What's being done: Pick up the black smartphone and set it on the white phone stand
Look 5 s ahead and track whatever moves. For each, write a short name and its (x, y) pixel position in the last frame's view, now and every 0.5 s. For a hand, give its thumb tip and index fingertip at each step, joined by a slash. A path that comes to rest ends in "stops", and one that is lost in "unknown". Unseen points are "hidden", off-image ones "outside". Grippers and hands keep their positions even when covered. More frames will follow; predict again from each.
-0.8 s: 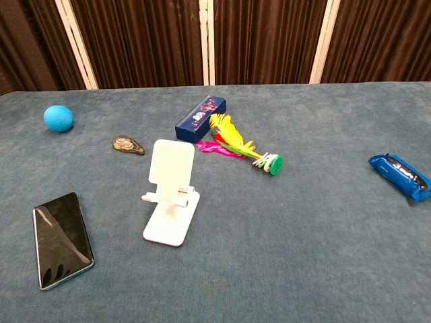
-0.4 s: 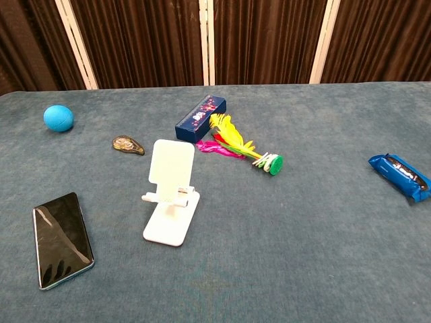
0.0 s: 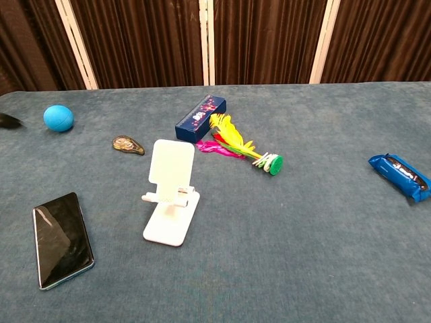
black smartphone: (62, 240) (62, 240) (60, 241) (61, 222) (83, 144) (127, 113) (161, 127) (169, 134) (172, 143) (173, 149) (174, 149)
left five-fingered robot hand: outside (14, 262)/(91, 219) (26, 262)/(88, 227) (37, 243)/(89, 211) (61, 166)/(109, 143) (102, 132)/(151, 125) (135, 142)/(185, 146) (144, 149)/(195, 154) (147, 156)/(198, 163) (149, 161)/(200, 169) (142, 160)/(210, 166)

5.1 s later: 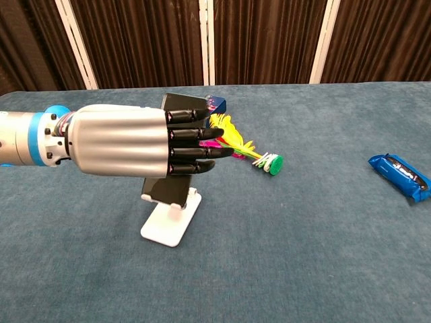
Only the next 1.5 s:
left five-fingered robot hand: (140, 159)/(213, 164) (125, 143)/(224, 155) (91, 78)/(125, 0) outside

